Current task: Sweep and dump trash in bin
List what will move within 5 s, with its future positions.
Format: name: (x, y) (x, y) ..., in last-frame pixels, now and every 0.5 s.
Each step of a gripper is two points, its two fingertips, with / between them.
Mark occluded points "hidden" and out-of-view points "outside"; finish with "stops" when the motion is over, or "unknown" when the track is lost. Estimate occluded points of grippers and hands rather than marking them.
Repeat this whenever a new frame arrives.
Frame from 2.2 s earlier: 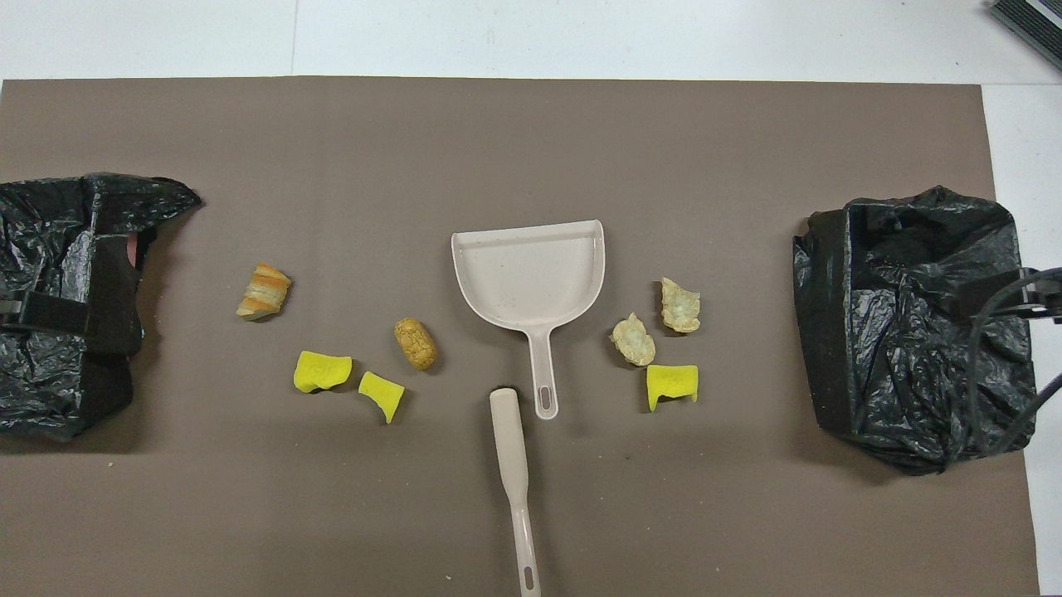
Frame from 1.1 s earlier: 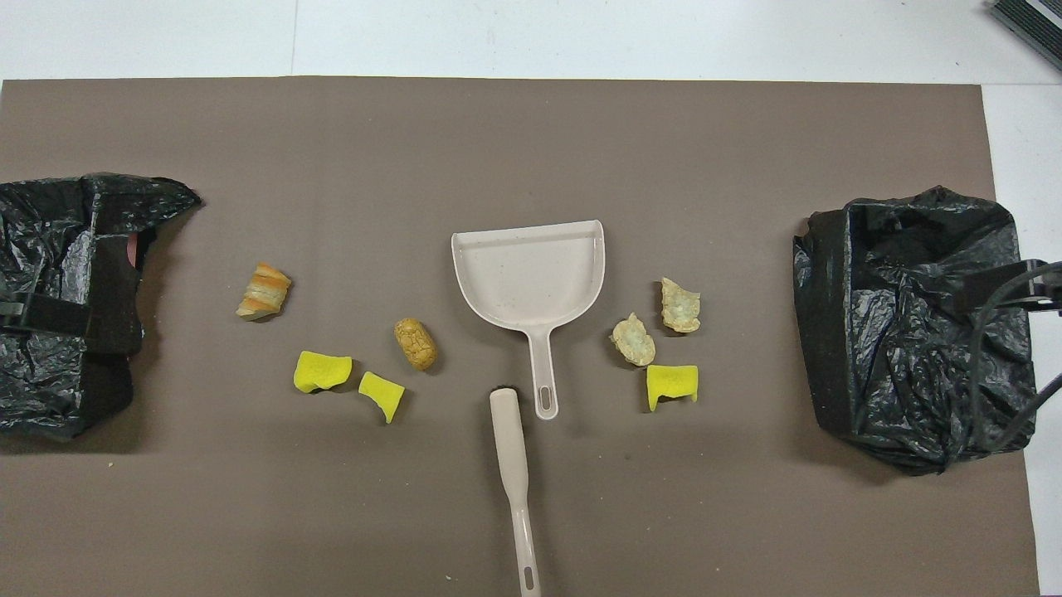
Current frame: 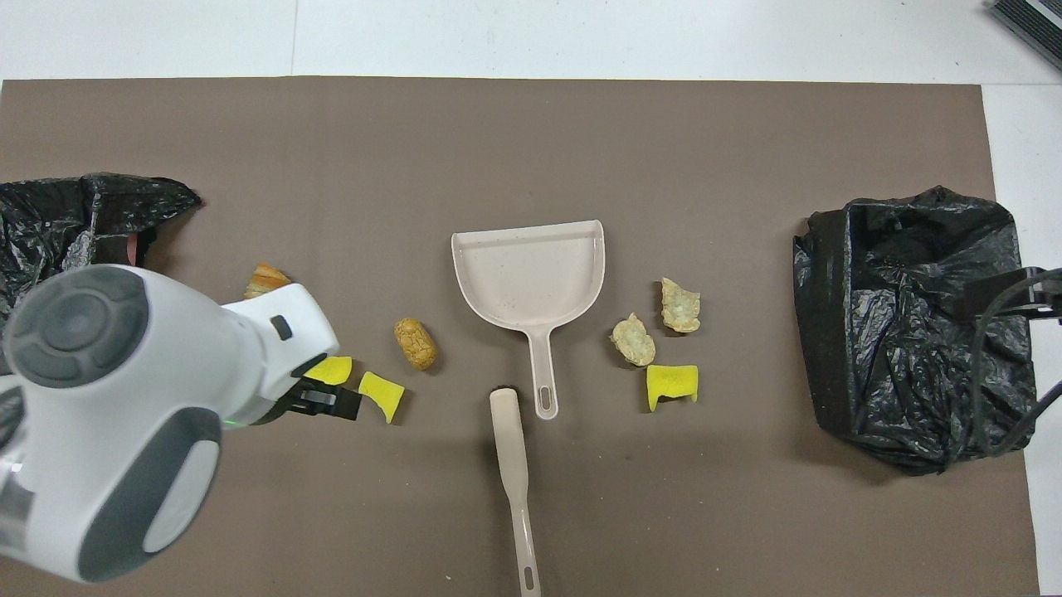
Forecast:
beige hand brush: (514, 484) (514, 484) (514, 484) (514, 484) (516, 486) (454, 463) (353, 399) (282, 353) (226, 323) (222, 333) (246, 363)
striped croissant piece: (264, 292) (264, 292) (264, 292) (264, 292) (264, 292) (264, 292) (264, 292) (264, 292) (264, 292) (273, 293) (292, 312)
robot's left gripper: (338, 402)/(262, 386) (490, 450)/(423, 441) (568, 518)/(503, 513) (556, 513)/(494, 510) (531, 510)/(513, 509) (478, 496)/(460, 498) (372, 420)/(353, 424) (287, 379)/(268, 380) (224, 350)/(207, 348) (212, 355)/(196, 352) (265, 396)/(248, 395)
robot's right gripper: (1059, 312)/(962, 309) (1059, 316)/(962, 313) (1058, 321)/(961, 318) (1058, 323)/(962, 320) (1059, 324)/(963, 320) (1060, 325)/(963, 321) (934, 327)/(842, 333) (691, 311)/(618, 314) (594, 355)/(531, 360) (577, 377)/(519, 384) (556, 372)/(531, 376)

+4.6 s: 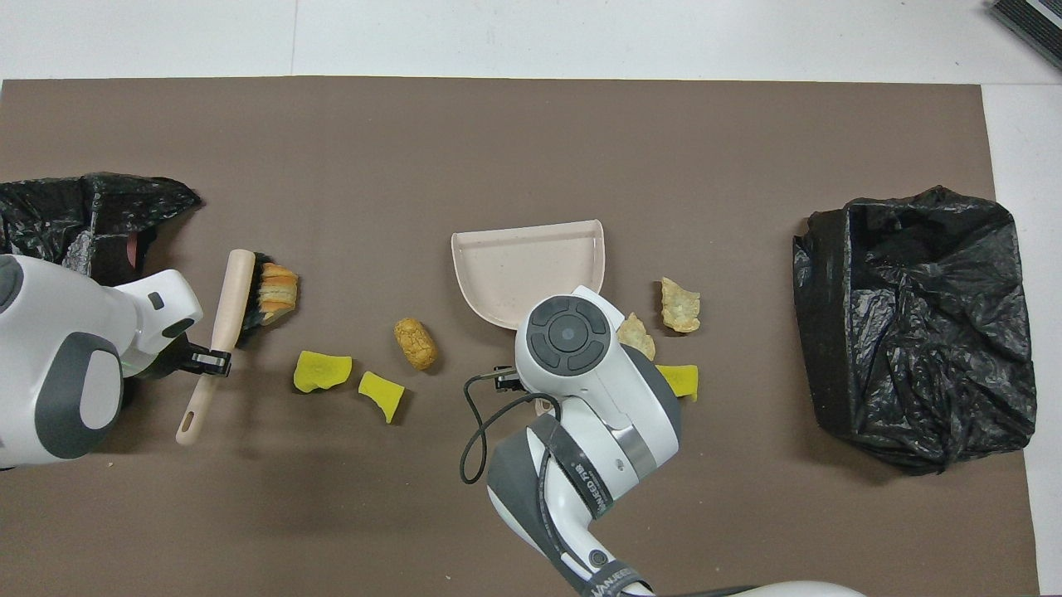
beige dustpan: (531, 290) (534, 287) (545, 307) (546, 358) (528, 389) (505, 395) (498, 396) (498, 395) (502, 392) (511, 390) (514, 395)
beige hand brush: (226, 338) (253, 372) (269, 395) (297, 412) (330, 421) (354, 425) (409, 442) (402, 425) (381, 395) (357, 346) (393, 345)
striped croissant piece: (275, 294) (297, 318) (307, 328) (326, 332) (353, 336) (377, 339) (432, 346) (442, 339) (447, 333) (445, 328) (456, 339)
golden brown nugget: (415, 343) (415, 343) (415, 343) (415, 343) (415, 343) (419, 342) (463, 330) (467, 323) (471, 317) (473, 316) (486, 333)
yellow sponge piece: (322, 370) (323, 373) (324, 375) (342, 379) (369, 383) (394, 385) (458, 409) (473, 407) (488, 400) (498, 395) (501, 401)
small yellow sponge wedge: (382, 393) (382, 393) (382, 393) (392, 397) (406, 403) (419, 411) (461, 443) (478, 445) (494, 443) (504, 439) (510, 444)
robot's left gripper: (222, 366)/(206, 363) (270, 403)/(253, 403) (277, 418)/(260, 421) (307, 434)/(290, 437) (347, 440)/(330, 444) (365, 444)/(348, 447) (425, 468)/(408, 468) (432, 475)/(416, 470) (369, 423)/(354, 415) (339, 362)/(325, 351) (374, 355)/(363, 343)
robot's right gripper: (574, 375)/(519, 382) (554, 373)/(533, 375) (636, 375)/(615, 386) (657, 391)/(651, 413) (624, 419)/(618, 440) (601, 430)/(593, 450) (588, 437)/(579, 457) (589, 437)/(580, 457) (599, 433)/(589, 452) (604, 429)/(595, 449) (612, 422)/(605, 443)

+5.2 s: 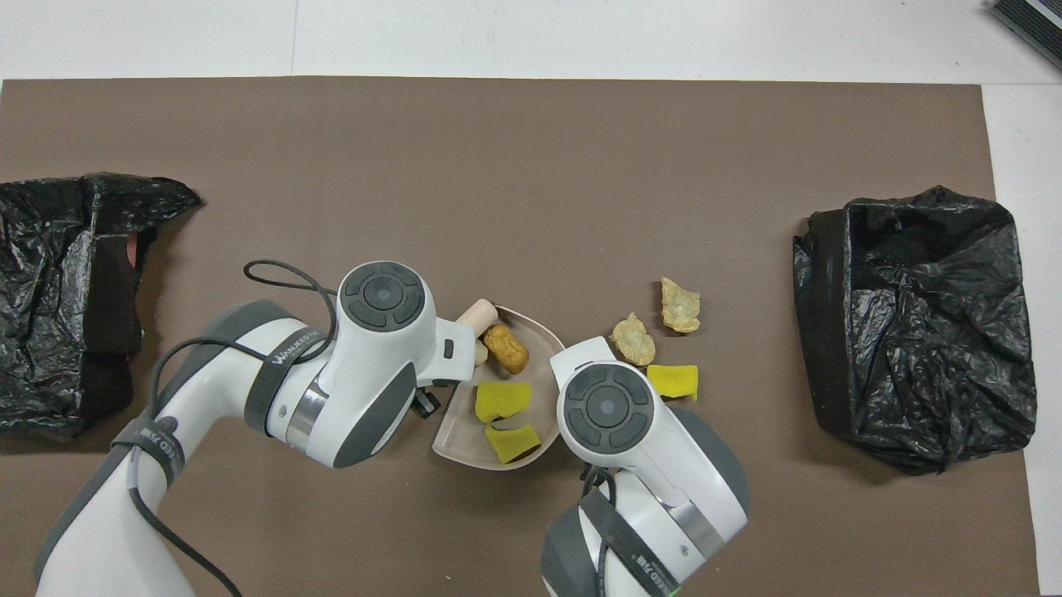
beige dustpan: (516, 395) (516, 395) (521, 383) (603, 311) (829, 291) (997, 338) (1040, 368) (1026, 373) (1017, 371) (1012, 362) (1013, 360)
beige hand brush: (422, 373) (458, 409) (401, 384) (390, 391) (472, 464) (494, 487) stops
striped croissant piece: (473, 353) (502, 386) (501, 370) (578, 295) (799, 270) (960, 320) (967, 357) (906, 382) (883, 391) stops
golden brown nugget: (504, 347) (539, 366) (549, 354) (632, 283) (854, 261) (1013, 304) (1008, 323) (919, 328) (881, 334) stops
yellow sponge piece: (503, 400) (526, 411) (531, 393) (609, 326) (831, 309) (998, 354) (1030, 374) (1015, 371) (1005, 364) (972, 361) (941, 358)
small yellow sponge wedge: (513, 441) (516, 441) (523, 427) (598, 361) (819, 347) (991, 393) (1029, 415) (1012, 412) (996, 404) (952, 390) (923, 383)
robot's left gripper: (404, 387)/(394, 375) (446, 439)/(433, 430) (390, 415)/(376, 408) (384, 418)/(368, 414) (484, 489)/(466, 488) (505, 512)/(488, 513) (507, 496)/(464, 501) (443, 394)/(381, 419) (352, 325)/(280, 332) (203, 279)/(128, 282) (109, 275)/(30, 285)
robot's right gripper: (613, 422)/(605, 442) (613, 422)/(606, 443) (621, 411)/(613, 432) (713, 352)/(703, 374) (976, 342)/(966, 366) outside outside outside outside outside outside

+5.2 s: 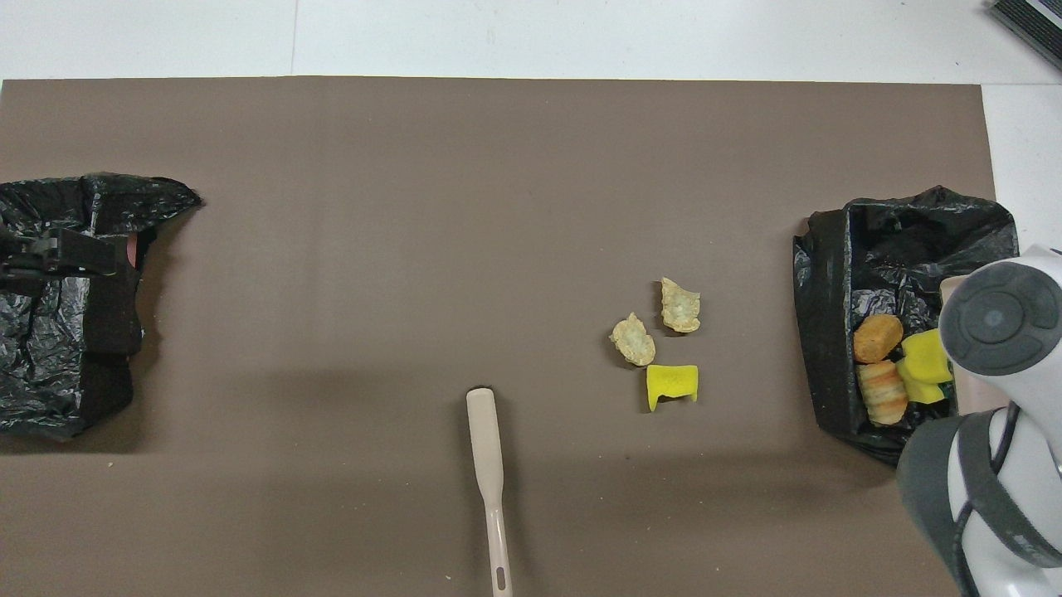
beige dustpan: (1016, 362) (979, 350) (823, 320) (654, 283) (505, 253) (464, 244) (468, 248) stops
yellow sponge piece: (933, 355) (946, 365) hidden hidden (953, 366) stops
robot's left gripper: (115, 273)/(32, 285) (117, 296)/(30, 307) (113, 313)/(24, 316) (115, 310)/(26, 312) (117, 310)/(27, 311) (120, 307)/(30, 307) (121, 308)/(32, 306) (123, 308)/(33, 306) (212, 306)/(129, 294) (352, 291)/(278, 279) (446, 294)/(378, 287)
robot's right gripper: outside outside (938, 410)/(912, 430) (702, 399)/(675, 407) (520, 337)/(497, 341) (488, 327)/(467, 330) (492, 334)/(469, 337) (529, 339)/(462, 351) (530, 435)/(459, 455) (530, 537)/(465, 561) (527, 527)/(467, 548)

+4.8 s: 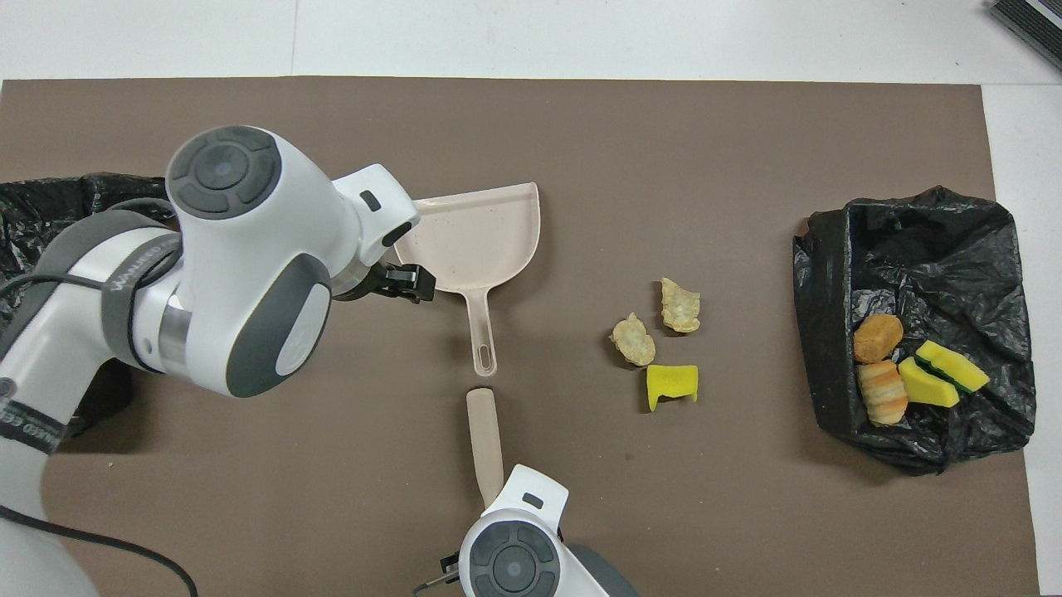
beige dustpan: (468, 254) (468, 254) (468, 254) (459, 238) (446, 215) (454, 227) (465, 282) (486, 325) (473, 329) (480, 343) (490, 348)
beige hand brush: (489, 484) (489, 484) (493, 491) (594, 457) (697, 391) (736, 344) (659, 371) (625, 388) (615, 395) (582, 411) (576, 400)
pale oval bread piece: (632, 340) (632, 340) (632, 340) (632, 340) (632, 340) (630, 342) (601, 364) (588, 391) (576, 396) (550, 408) (528, 401)
bread chunk with striped crust: (679, 305) (679, 305) (679, 305) (679, 305) (679, 305) (674, 307) (618, 333) (584, 347) (573, 350) (547, 356) (516, 364)
robot's left gripper: (413, 291)/(344, 283) (482, 306)/(416, 305) (510, 327)/(450, 332) (488, 328)/(468, 331) (444, 298)/(422, 296) (379, 301)/(364, 286) (369, 327)/(362, 307) (391, 348)/(388, 327) (344, 322)/(344, 301) (380, 350)/(380, 329) (391, 355)/(392, 334)
robot's right gripper: (530, 535)/(468, 558) (519, 529)/(473, 546) (513, 538)/(496, 544) (600, 527)/(581, 533) (725, 436)/(705, 439) (767, 383)/(748, 387) (678, 415)/(661, 420) (644, 433)/(627, 437) (667, 429)/(649, 433) (608, 457)/(591, 460) (581, 452)/(563, 454)

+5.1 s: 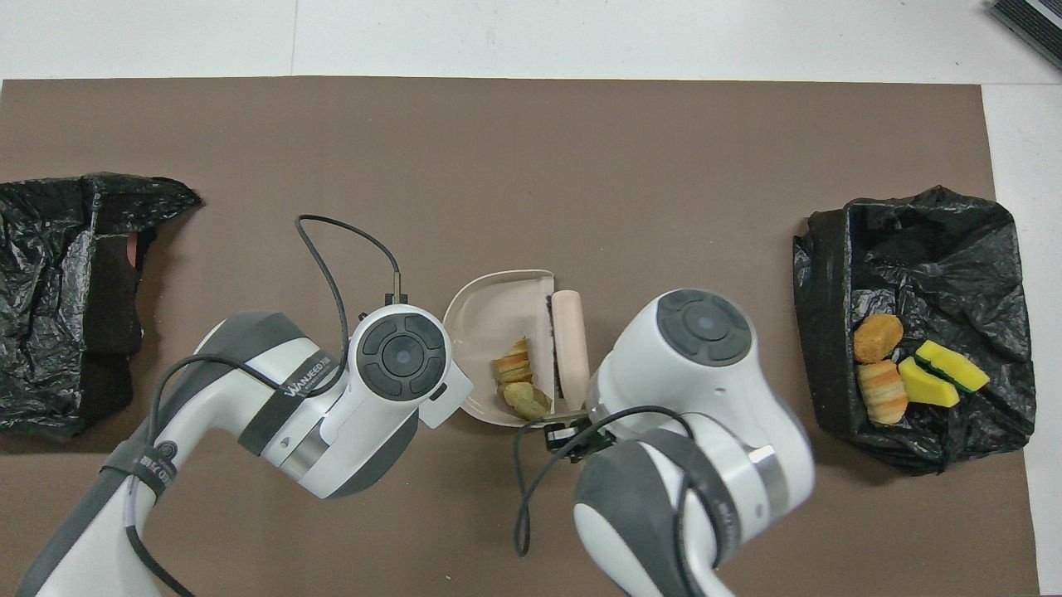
beige dustpan: (491, 348) (503, 355) (504, 360) (504, 360) (476, 337) (438, 305) (366, 270) (231, 265) (82, 289) (15, 298) (0, 295)
beige hand brush: (576, 398) (704, 450) (639, 453) (563, 422) (565, 440) (581, 470) (542, 506) (531, 515) stops
pale oval bread piece: (526, 400) (570, 380) (568, 375) (521, 357) (491, 344) (453, 312) (379, 278) (249, 274) (103, 299) (18, 304) hidden
bread chunk with striped crust: (513, 365) (528, 375) (531, 380) (489, 367) (460, 344) (422, 313) (349, 279) (218, 275) (69, 299) hidden hidden
notched yellow sponge block: hidden (616, 400) (598, 406) (524, 395) (489, 383) (451, 351) (376, 320) (243, 319) (99, 346) (17, 351) hidden
robot's left gripper: (393, 355)/(393, 334) (407, 362)/(407, 341) (408, 375)/(408, 354) (411, 373)/(410, 352) (389, 359)/(389, 339) (347, 326)/(347, 305) (260, 285)/(261, 263) (118, 278)/(120, 254) outside outside outside
robot's right gripper: (599, 452)/(580, 454) (731, 507)/(710, 509) (661, 503)/(643, 506) (577, 472)/(559, 475) (599, 488)/(581, 491) (621, 530)/(600, 532) (554, 572)/(535, 574) (541, 572)/(523, 573) (552, 568)/(512, 572) (595, 470)/(530, 469) (670, 376)/(602, 366)

